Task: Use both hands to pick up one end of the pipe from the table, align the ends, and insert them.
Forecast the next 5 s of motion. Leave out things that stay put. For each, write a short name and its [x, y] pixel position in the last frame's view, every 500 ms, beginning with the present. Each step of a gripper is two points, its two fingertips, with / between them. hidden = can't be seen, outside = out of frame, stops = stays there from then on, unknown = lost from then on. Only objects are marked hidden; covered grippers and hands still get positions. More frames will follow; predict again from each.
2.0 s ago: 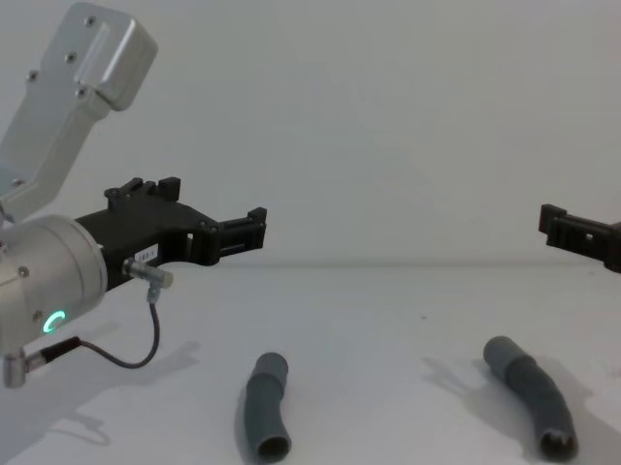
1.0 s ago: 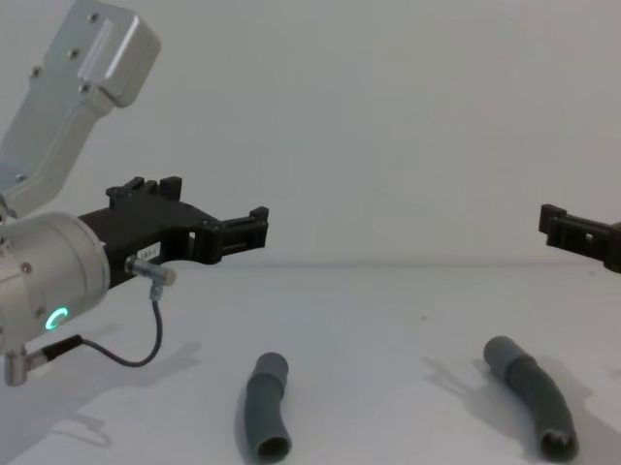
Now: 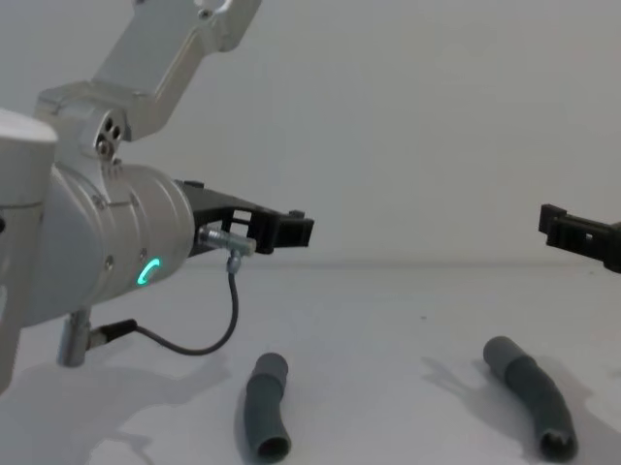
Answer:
gray hose with white connector: [265, 405] [265, 405] [265, 405] [265, 405] [265, 405] [265, 405] [265, 405] [265, 405] [265, 405] [267, 406] [270, 393]
robot's left gripper: [200, 190]/[293, 221] [187, 234]/[285, 261] [199, 278]/[292, 302] [216, 295]/[304, 319] [232, 302]/[318, 328] [238, 319]/[329, 348] [233, 345]/[328, 374] [230, 360]/[326, 387] [229, 374]/[324, 399] [252, 382]/[313, 397] [256, 396]/[287, 402]

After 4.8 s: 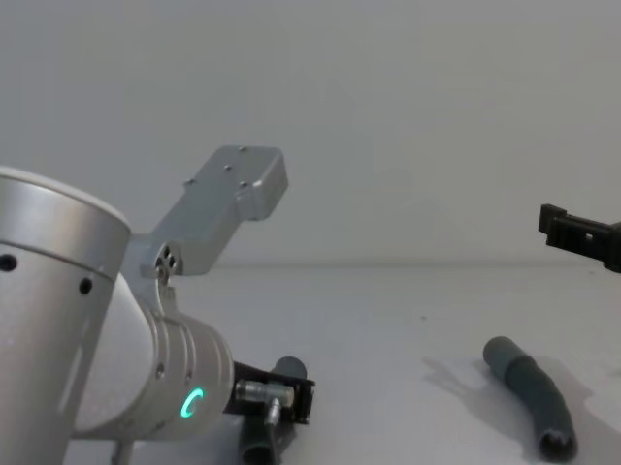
gray hose with white connector: [269, 407] [271, 372] [273, 336] [283, 277] [286, 232] [275, 214] [246, 231] [235, 239] [228, 243] [222, 248] [222, 248]
robot's left gripper: [259, 393]/[292, 400] [252, 395]/[284, 402] [263, 332]/[293, 340] [283, 261]/[308, 271] [290, 219]/[311, 232] [283, 206]/[296, 221] [258, 224]/[261, 240] [236, 241]/[234, 256] stops
robot's right gripper: [543, 213]/outside [543, 213]/outside [543, 213]/outside [543, 213]/outside [543, 213]/outside [543, 213]/outside [543, 213]/outside [543, 213]/outside [543, 213]/outside [508, 197]/[594, 177] [463, 213]/[551, 191]

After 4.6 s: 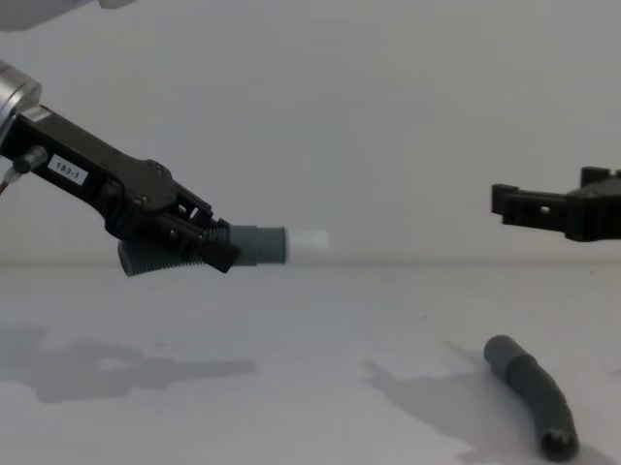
gray hose with open socket: [537, 393] [537, 393] [537, 393] [537, 393] [537, 393] [537, 393] [537, 393] [537, 393] [537, 393] [537, 395] [522, 399]
robot's right gripper: [494, 193]/[579, 172] [462, 222]/[552, 201] [486, 269]/[586, 255] [487, 318]/[587, 301] [487, 338]/[583, 318] [491, 343]/[581, 324] [494, 360]/[584, 344] [493, 368]/[582, 354] [496, 371]/[573, 359] [514, 372]/[549, 367] [501, 377]/[517, 374]

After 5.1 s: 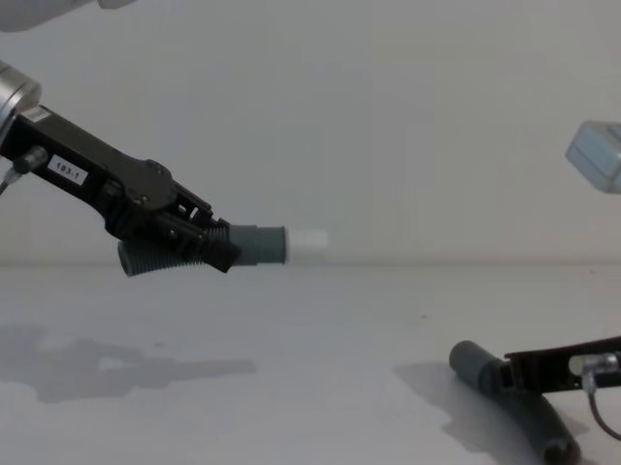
robot's right gripper: [498, 375]/[513, 373] [492, 336]/[495, 336] [471, 279]/[474, 278] [456, 220]/[458, 218] [474, 151]/[492, 130] [498, 154]/[548, 117] [503, 193]/[569, 162] [491, 230]/[561, 204] [472, 269]/[543, 243] [464, 316]/[536, 288] [460, 344]/[532, 317]

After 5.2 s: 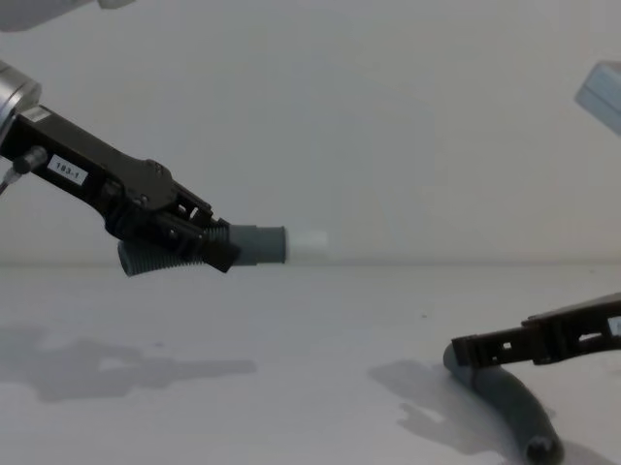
gray hose with open socket: [509, 398] [509, 398] [509, 398] [509, 398] [509, 398] [509, 398] [507, 395] [502, 387] [495, 360] [487, 306] [480, 254]
robot's right gripper: [456, 349]/[528, 323] [456, 372]/[527, 343] [455, 380]/[526, 353] [454, 390]/[526, 364] [455, 392]/[527, 366] [462, 392]/[519, 371] [478, 383]/[503, 375] [469, 370]/[485, 365] [464, 351]/[480, 346] [455, 291]/[469, 283] [447, 239]/[457, 228]

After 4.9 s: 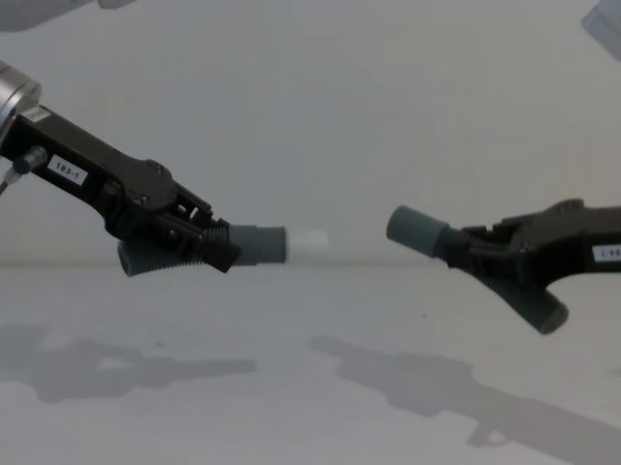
gray hose with white connector: [222, 248] [222, 248] [222, 248] [222, 248] [222, 248] [222, 248] [222, 248] [223, 246] [227, 245] [231, 244] [237, 243]
gray hose with open socket: [480, 264] [493, 230] [525, 213] [524, 217] [501, 234] [478, 251] [460, 260] [455, 265] stops
robot's left gripper: [235, 244]/[233, 259] [235, 244]/[233, 259] [235, 244]/[233, 259] [235, 244]/[233, 259] [235, 244]/[233, 259] [235, 244]/[233, 259] [235, 244]/[233, 259] [236, 242]/[234, 257] [235, 241]/[232, 256] [242, 241]/[238, 256] [251, 240]/[247, 254]
robot's right gripper: [448, 249]/[459, 238] [453, 210]/[459, 196] [493, 195]/[493, 179] [515, 216]/[512, 198] [486, 236]/[483, 218] [455, 250]/[452, 232] [435, 259]/[433, 240] [431, 262]/[429, 244] [429, 262]/[427, 244] stops

